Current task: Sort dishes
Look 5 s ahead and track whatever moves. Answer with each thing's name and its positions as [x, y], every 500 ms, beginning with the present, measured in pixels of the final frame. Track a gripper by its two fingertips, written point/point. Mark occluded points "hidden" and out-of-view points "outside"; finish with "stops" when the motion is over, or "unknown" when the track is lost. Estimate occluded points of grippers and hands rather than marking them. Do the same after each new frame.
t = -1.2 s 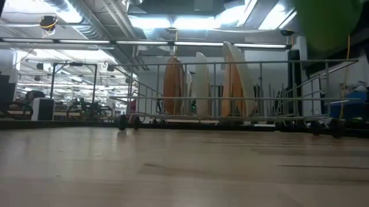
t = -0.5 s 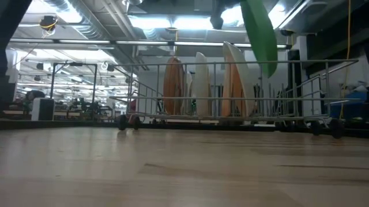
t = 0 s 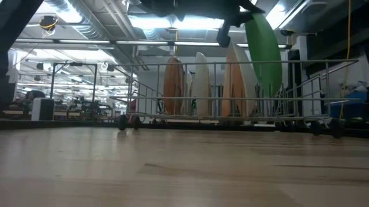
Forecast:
green plate: [264, 55] [265, 69] [264, 71] [263, 71] [262, 70] [262, 73] [256, 76] [253, 78] stops
robot's left gripper: [264, 12]/[264, 12] [263, 24]/[265, 21] [256, 30]/[262, 20] [243, 32]/[246, 22] [248, 30]/[253, 20] [249, 36]/[256, 27] [243, 42]/[249, 39] [240, 43]/[245, 40] [238, 49]/[243, 48] [227, 41]/[231, 42] [219, 37]/[224, 37]

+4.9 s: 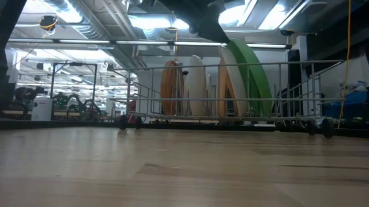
robot's left gripper: [224, 42]/[228, 42] [166, 12]/[168, 8] [116, 8]/outside [105, 45]/[101, 37] [105, 73]/[103, 68] [104, 74]/[102, 70] [104, 76]/[102, 72] [102, 81]/[100, 77] stops
robot's right gripper: outside outside outside [302, 40]/[304, 44] [342, 10]/[327, 26] outside outside/[332, 13] [348, 30]/[330, 40] [357, 46]/[337, 53] [352, 46]/[333, 53] [352, 46]/[333, 53]

